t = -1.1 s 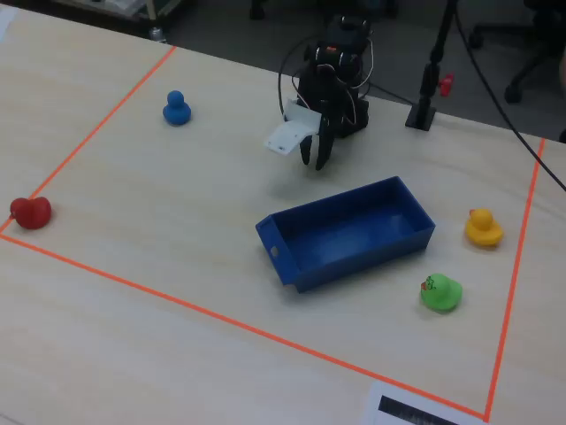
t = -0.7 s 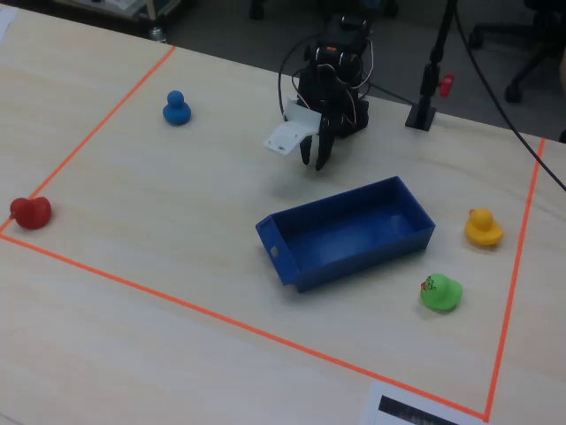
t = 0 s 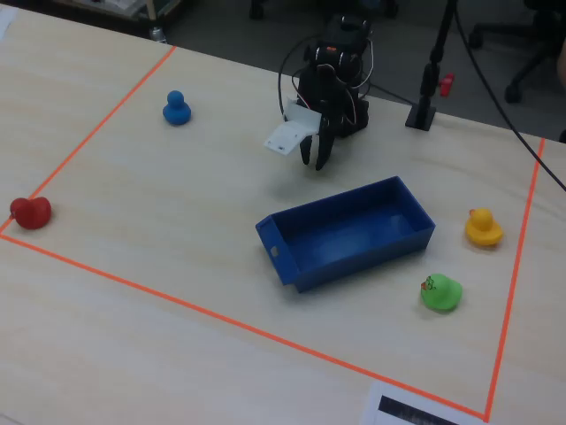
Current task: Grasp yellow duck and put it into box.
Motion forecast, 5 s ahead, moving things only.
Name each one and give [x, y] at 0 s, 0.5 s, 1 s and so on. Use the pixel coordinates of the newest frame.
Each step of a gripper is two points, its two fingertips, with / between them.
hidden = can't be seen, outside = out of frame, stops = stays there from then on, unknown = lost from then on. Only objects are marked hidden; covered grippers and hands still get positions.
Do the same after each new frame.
black robot gripper: [306, 164]/[318, 169] [306, 163]/[319, 168] [306, 159]/[319, 165] [306, 156]/[320, 162] [324, 147]/[349, 152] [378, 127]/[437, 129] [453, 138]/[512, 132] [476, 175]/[535, 162] [466, 205]/[525, 192] [451, 218]/[509, 210] [453, 219]/[499, 215]

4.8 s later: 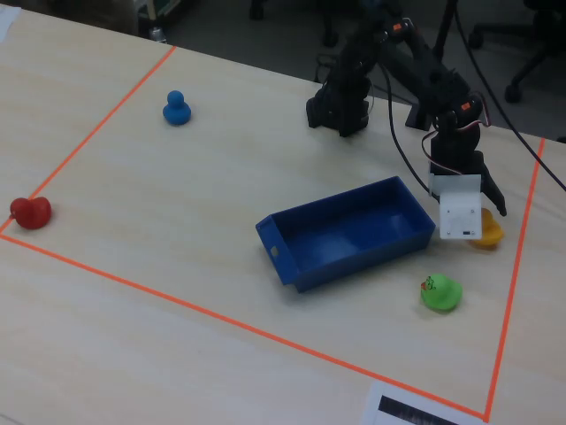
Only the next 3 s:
yellow rubber duck: [484, 228] [477, 227] [448, 202] [405, 186] [327, 211] [337, 231] [344, 229]
black robot gripper: [448, 220]/[505, 215] [461, 217]/[486, 213] [434, 192]/[457, 193] [394, 177]/[415, 182] [322, 195]/[348, 202] [337, 172]/[382, 176] [328, 97]/[363, 103]

